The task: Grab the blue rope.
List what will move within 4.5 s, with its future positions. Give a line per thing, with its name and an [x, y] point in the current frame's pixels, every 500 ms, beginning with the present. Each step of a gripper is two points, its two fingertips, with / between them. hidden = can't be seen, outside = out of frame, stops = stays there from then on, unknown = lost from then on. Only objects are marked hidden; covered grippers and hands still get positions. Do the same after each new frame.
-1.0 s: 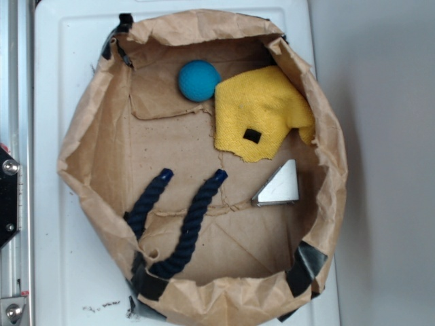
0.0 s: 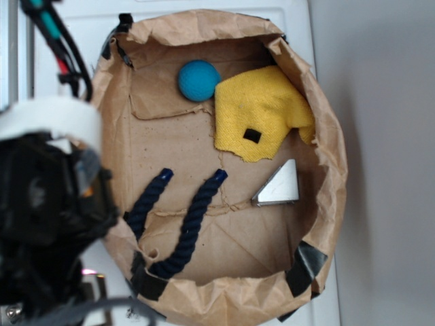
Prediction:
black robot gripper: [44, 204]/[99, 289] [145, 171]/[204, 251] [154, 163]/[209, 243] [156, 164]/[213, 239] [165, 181]/[212, 246] [181, 203]/[208, 240] [190, 215]/[203, 233] [194, 219]/[206, 236] [198, 225]/[211, 243] [223, 220]/[236, 240]

